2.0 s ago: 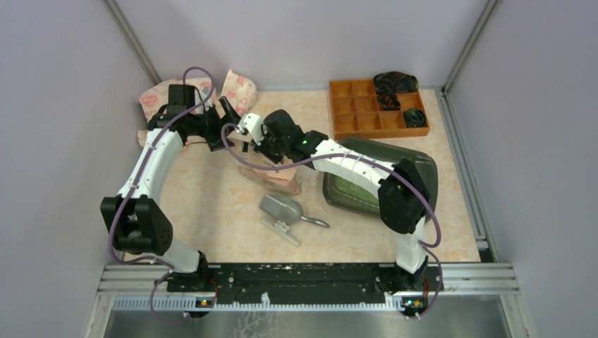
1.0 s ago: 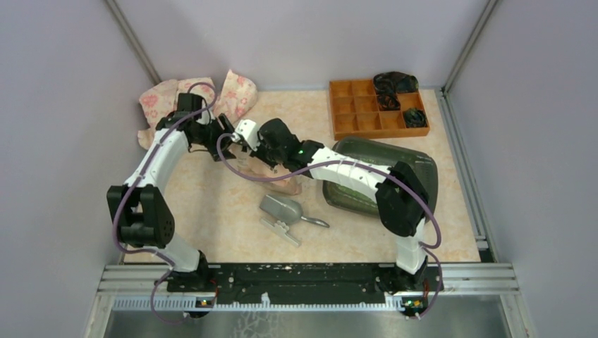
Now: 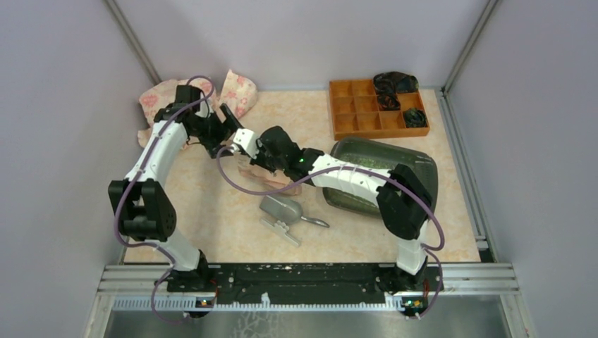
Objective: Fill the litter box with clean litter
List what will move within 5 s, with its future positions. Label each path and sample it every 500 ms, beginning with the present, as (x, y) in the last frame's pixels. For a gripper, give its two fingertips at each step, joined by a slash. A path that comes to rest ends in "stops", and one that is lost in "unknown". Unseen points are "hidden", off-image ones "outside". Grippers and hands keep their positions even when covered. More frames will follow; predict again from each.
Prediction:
pink printed litter bag: (268, 174) (269, 174) (269, 173) (262, 167) (260, 163) (260, 163) (260, 163) (260, 162) (259, 162) stops
white bag clip: (280, 232) (280, 232) (280, 232) (280, 232) (280, 232) (280, 232) (280, 232) (280, 232) (280, 232) (277, 234) (274, 206)
robot's left gripper: (233, 152)/(249, 135) (238, 152)/(245, 144) (240, 146)/(240, 146) (234, 139)/(234, 139) (234, 140)/(234, 140) (234, 140)/(234, 140) (235, 140)/(235, 140) (235, 140)/(235, 140) (235, 139)/(235, 139) (228, 144)/(236, 136) (219, 140)/(236, 124)
robot's right gripper: (260, 156)/(260, 156) (260, 158)/(260, 158) (259, 158)/(260, 157) (270, 153)/(279, 143) (300, 232)/(307, 226) (292, 241)/(300, 232) (284, 235)/(294, 226) (281, 233)/(290, 225) (284, 229)/(290, 224) (281, 226)/(282, 226) (276, 218)/(276, 218)

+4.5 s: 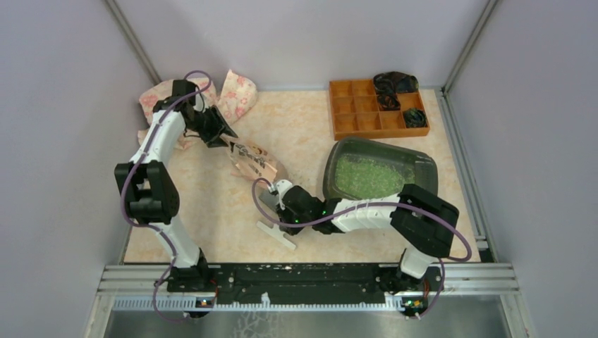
white bag clip: (277, 234) (274, 206) (271, 178) (267, 156) (265, 155) (264, 150) (265, 149) (265, 149) (267, 151) stops
robot's left gripper: (228, 144)/(236, 136) (219, 140)/(237, 124) (231, 124)/(238, 113) (256, 126)/(257, 124) (258, 127)/(259, 127) (259, 127)/(259, 127) (261, 127)/(261, 127) (261, 126)/(261, 126) (263, 128)/(263, 128) stops
robot's right gripper: (281, 226)/(282, 226) (276, 218)/(276, 218) (285, 169)/(285, 168) (278, 149)/(278, 149) (274, 144)/(274, 144) (274, 142)/(275, 141) (279, 140)/(283, 138) (275, 143)/(277, 142) stops

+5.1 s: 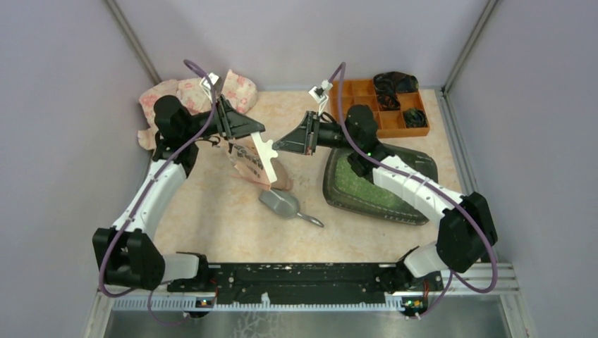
white bag clip: (265, 156) (259, 149) (252, 142) (240, 138) hidden hidden hidden hidden hidden hidden hidden
robot's left gripper: (265, 127)/(264, 125) (246, 108)/(247, 105) (221, 105)/(227, 98) (210, 124)/(219, 116) (194, 132)/(202, 122) stops
robot's right gripper: (273, 144)/(273, 144) (271, 138)/(272, 138) (266, 120)/(267, 120) (250, 135)/(250, 134) (249, 128)/(250, 127) (240, 139)/(241, 138) (238, 144)/(238, 143) (238, 142)/(239, 141) (244, 149)/(244, 149) (250, 148)/(250, 147) (255, 152)/(255, 151)

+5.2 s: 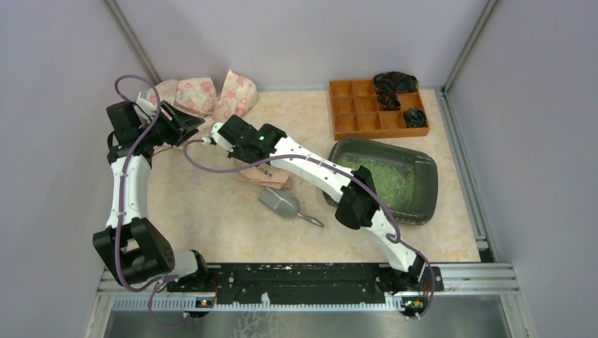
pink printed litter bag: (262, 168) (262, 168) (263, 168) (260, 165) (260, 164) (260, 164) (260, 165) (261, 163) (278, 163) (296, 164) (301, 164)
white bag clip: hidden hidden hidden hidden (250, 152) (250, 152) (250, 151) (252, 149) (271, 152) (291, 155) (296, 155)
robot's left gripper: (197, 129)/(203, 119) (197, 128)/(203, 119) (199, 129)/(204, 120) (199, 129)/(204, 120) (199, 129)/(204, 120) (197, 130)/(203, 121) (197, 130)/(202, 121) (197, 130)/(203, 121) (200, 130)/(206, 121) (207, 132)/(214, 124) (222, 157)/(234, 147)
robot's right gripper: (256, 155)/(257, 154) (264, 148)/(264, 148) (267, 149)/(270, 142) (258, 152)/(264, 140) (265, 162)/(279, 142) (269, 169)/(283, 149) (276, 169)/(279, 165) (280, 164)/(281, 163) (309, 167)/(310, 167) (307, 175)/(319, 170) (287, 195)/(291, 191)

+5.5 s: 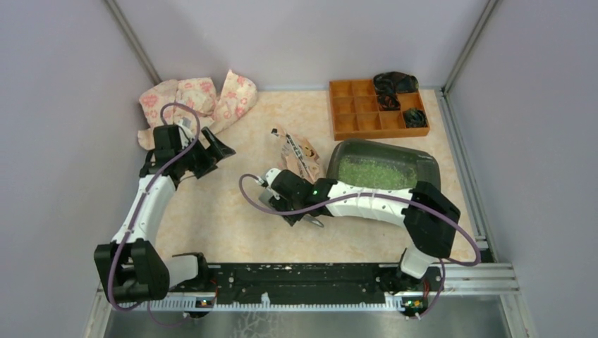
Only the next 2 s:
gray metal scoop: (286, 205) (288, 209) (262, 194) (253, 187) (253, 187)
robot's left gripper: (218, 165)/(234, 152) (208, 167)/(224, 152) (206, 167)/(222, 152) (203, 163)/(221, 149) (202, 155)/(221, 146)
robot's right gripper: (286, 217)/(292, 209) (282, 221)/(285, 217) (251, 194)/(251, 194) (251, 189)/(269, 171) (324, 164)/(354, 149)

